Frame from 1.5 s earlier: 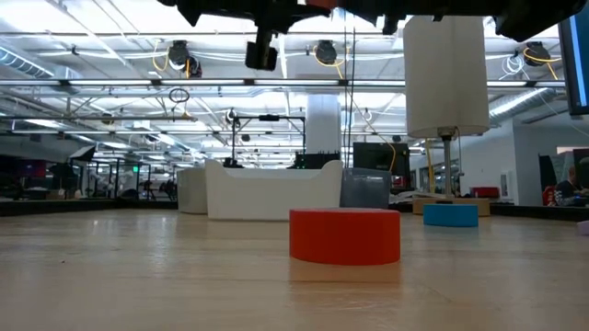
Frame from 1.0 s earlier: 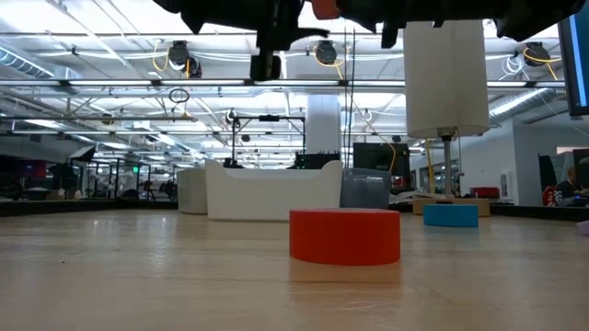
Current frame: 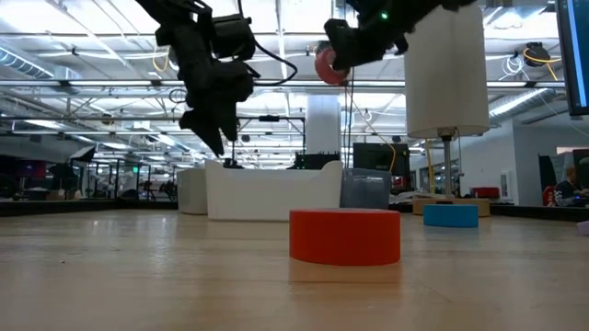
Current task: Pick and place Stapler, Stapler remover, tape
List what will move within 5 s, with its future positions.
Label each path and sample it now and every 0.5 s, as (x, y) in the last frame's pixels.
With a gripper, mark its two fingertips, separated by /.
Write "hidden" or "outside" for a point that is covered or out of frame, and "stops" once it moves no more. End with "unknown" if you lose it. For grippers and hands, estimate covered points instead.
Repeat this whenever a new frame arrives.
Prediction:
pink tape roll: (332, 64) (333, 107) (334, 150) (348, 164) (359, 177) (360, 192) (362, 204) stops
robot's left gripper: (225, 155)/(237, 142) (212, 112)/(222, 104) (202, 87)/(210, 77) (202, 87)/(211, 77) (204, 84)/(211, 74) (205, 82)/(211, 71) (205, 82)/(211, 71) (205, 82)/(211, 71) (206, 79)/(212, 66) (207, 71)/(213, 56) (219, 54)/(222, 36)
robot's right gripper: (337, 76)/(340, 76) (321, 95)/(323, 94) (343, 152)/(345, 151) (361, 171)/(364, 171) (364, 179)/(367, 178) (360, 183)/(368, 182) (358, 185)/(368, 184) (338, 179)/(349, 180) (365, 128)/(372, 131) (453, 139)/(457, 140) (462, 198)/(473, 196)

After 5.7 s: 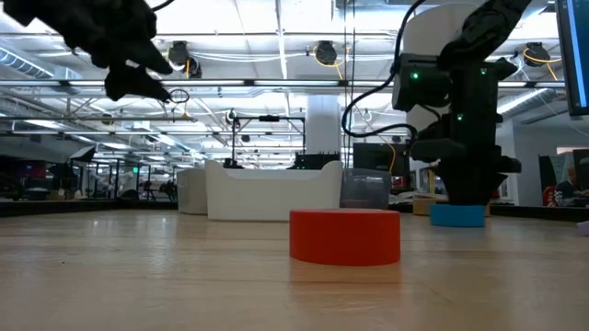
light blue tape roll: (457, 215) (413, 151) (368, 88) (324, 24) (319, 89) (317, 141) (316, 167) hidden hidden hidden hidden
robot's left gripper: (174, 96)/(176, 72) (158, 119)/(155, 97) (159, 119)/(156, 97) (162, 115)/(160, 92) (162, 115)/(160, 92) (161, 114)/(158, 91) stops
robot's right gripper: (470, 236)/(481, 235) (463, 221)/(466, 222) (343, 58)/(344, 63) (330, 41)/(332, 43) (314, 86)/(316, 86) (328, 155)/(331, 154) (330, 180)/(334, 180) (328, 180)/(334, 181) (326, 180)/(336, 181) (326, 182)/(337, 182) (337, 195)/(346, 196)

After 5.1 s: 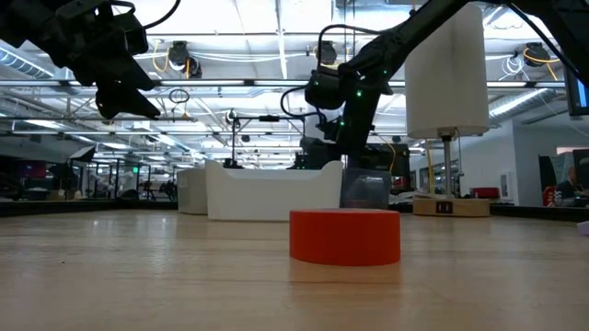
robot's right gripper: (335, 195)/(345, 195) (321, 173)/(332, 175) (309, 65)/(315, 78) outside outside outside outside outside outside outside outside

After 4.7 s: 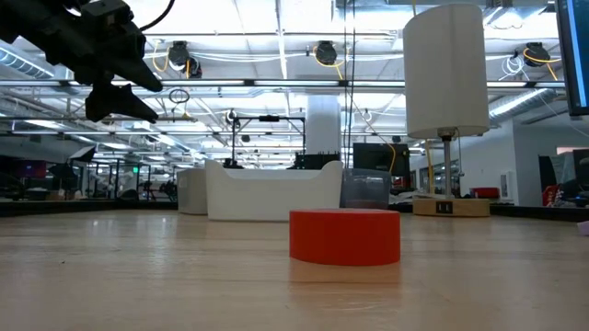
dark blue tape roll: hidden hidden (381, 2) (351, 49) (322, 96) (304, 124) hidden hidden hidden hidden hidden
robot's right gripper: outside outside (373, 16)/(373, 22) (304, 11)/(306, 15) (302, 84)/(305, 84) (320, 149)/(323, 148) (335, 187)/(339, 186) (329, 186)/(335, 187) (312, 177)/(324, 179) (309, 178)/(323, 180) (285, 126)/(295, 134)

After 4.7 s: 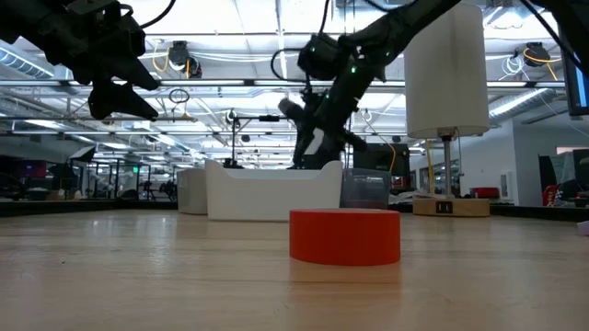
red tape roll: (344, 236) (344, 236) (344, 236) (344, 236) (344, 236) (344, 236) (353, 238) (342, 185) (316, 96) (318, 102) (336, 157)
robot's right gripper: (298, 169)/(311, 174) (279, 81)/(286, 95) (333, 50)/(328, 75) (341, 71)/(334, 99) (328, 78)/(316, 122) (330, 175)/(322, 202) (341, 241)/(332, 258) (344, 230)/(343, 233) (290, 57)/(291, 60) (328, 104)/(332, 104) (345, 161)/(348, 161)

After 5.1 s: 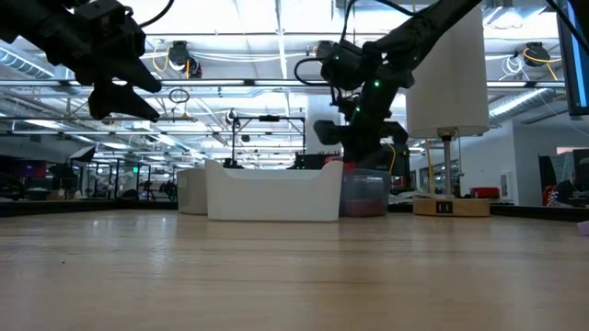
red tape roll: (340, 168) (346, 188) (343, 197) stops
lilac staple remover: (585, 228) (585, 228) (585, 228) (585, 228) (585, 228) (585, 228) (585, 228) (585, 228) (583, 227) (502, 143) (399, 81)
robot's right gripper: (349, 168)/(352, 168) (354, 181)/(358, 181) (346, 183)/(360, 184) (321, 128)/(330, 139) (513, 75)/(523, 92) (585, 118)/outside outside outside outside (586, 201)/outside (360, 37)/(360, 42)

